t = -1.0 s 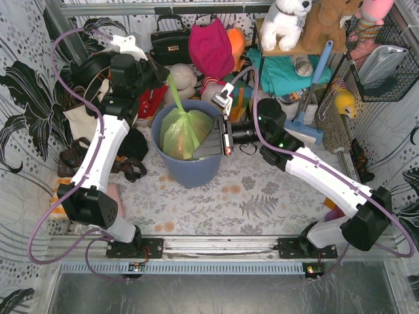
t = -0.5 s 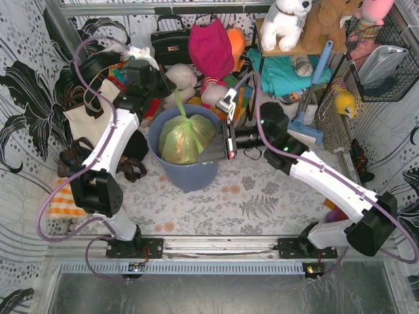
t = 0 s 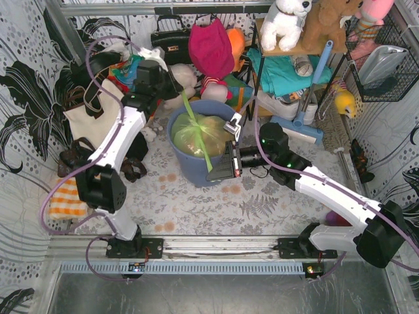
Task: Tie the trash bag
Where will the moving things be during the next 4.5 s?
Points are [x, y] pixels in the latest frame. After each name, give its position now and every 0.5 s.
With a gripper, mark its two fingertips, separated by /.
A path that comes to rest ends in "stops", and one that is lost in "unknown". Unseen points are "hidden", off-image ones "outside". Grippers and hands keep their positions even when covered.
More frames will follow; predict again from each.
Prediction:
green trash bag: [200, 135] [202, 132] [205, 129] [207, 126] stops
robot's left gripper: [178, 84]/[178, 84] [188, 76]/[188, 76] [209, 61]/[209, 61] [202, 61]/[211, 65] [137, 69]/[162, 67] [122, 158]/[143, 148] [124, 159]/[146, 152] [134, 150]/[155, 147] stops
robot's right gripper: [205, 179]/[205, 179] [199, 151]/[199, 151] [187, 91]/[187, 91] [200, 95]/[211, 90] [245, 88]/[273, 83] [292, 151]/[315, 154] [293, 153]/[315, 157] [289, 152]/[311, 153] stops

